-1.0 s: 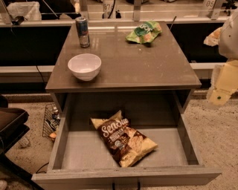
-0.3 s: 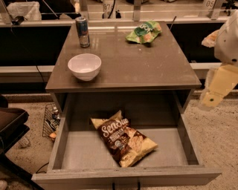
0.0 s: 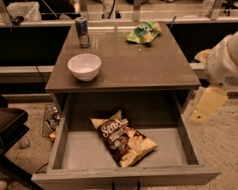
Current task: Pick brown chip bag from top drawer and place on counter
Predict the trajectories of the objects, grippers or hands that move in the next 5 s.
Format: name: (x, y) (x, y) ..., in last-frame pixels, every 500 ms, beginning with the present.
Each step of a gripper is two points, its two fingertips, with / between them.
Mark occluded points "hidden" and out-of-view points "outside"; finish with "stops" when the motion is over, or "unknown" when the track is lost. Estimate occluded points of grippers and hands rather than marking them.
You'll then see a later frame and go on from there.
brown chip bag: (124, 139) (124, 139) (124, 139) (124, 139) (124, 139) (124, 139) (124, 139) (123, 139) (121, 138) (119, 137) (124, 136)
robot gripper: (193, 122)/(196, 58) (172, 140)/(183, 81) (160, 135)/(178, 82) (152, 141)/(172, 90) (135, 149)/(158, 103) (121, 152)/(145, 112) (113, 155)/(137, 120) (110, 155)/(131, 128) (112, 150)/(125, 137) (113, 148)/(121, 139) (121, 144)/(129, 136)

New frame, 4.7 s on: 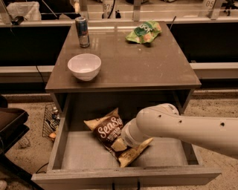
brown chip bag: (119, 137) (127, 136) (144, 124) (162, 105) (166, 88) (168, 73) (168, 53) (167, 36) (163, 34) (159, 34) (158, 43)
robot gripper: (113, 148)/(121, 139) (125, 142)/(132, 134) (144, 129)/(150, 121) (161, 110)/(167, 102) (164, 93)/(170, 85) (165, 78)/(171, 70) (165, 57)/(170, 50) (164, 41)/(169, 34) (160, 39)/(166, 32) (157, 39)/(162, 33) (152, 43)/(162, 31)

